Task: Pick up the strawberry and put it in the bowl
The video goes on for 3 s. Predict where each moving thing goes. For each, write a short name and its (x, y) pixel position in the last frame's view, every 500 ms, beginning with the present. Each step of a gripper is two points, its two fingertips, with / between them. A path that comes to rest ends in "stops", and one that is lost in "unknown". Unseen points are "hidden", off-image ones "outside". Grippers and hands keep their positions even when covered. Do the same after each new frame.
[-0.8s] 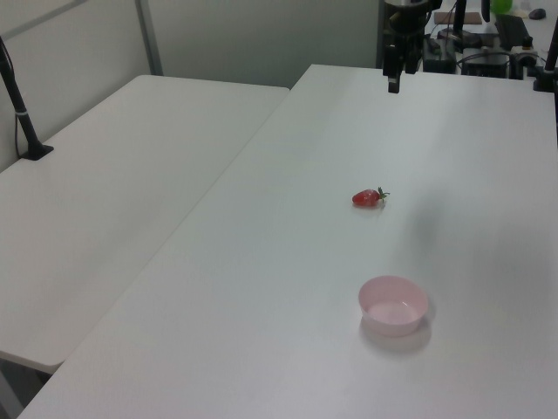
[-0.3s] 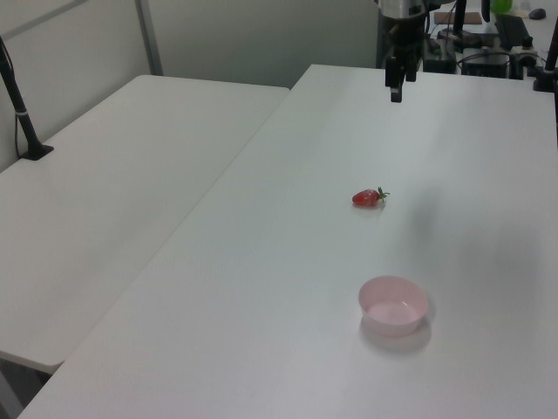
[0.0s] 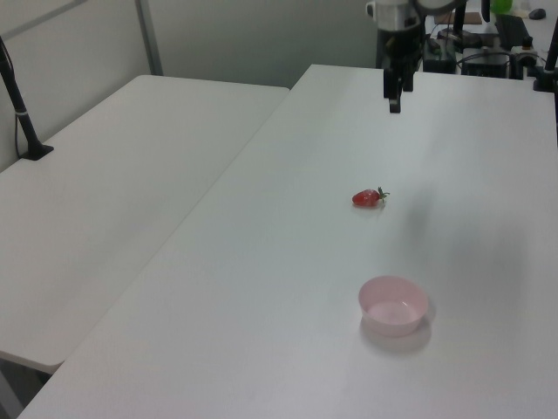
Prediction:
red strawberry: (369, 198) (369, 198) (368, 200) (366, 196) (359, 221) (370, 271) (385, 305)
gripper: (407, 92)/(395, 111) (371, 159)/(364, 181) (364, 195)/(362, 215) (363, 199)/(363, 210) (344, 202)/(342, 214) (361, 269)/(361, 286) (369, 233)/(367, 267)

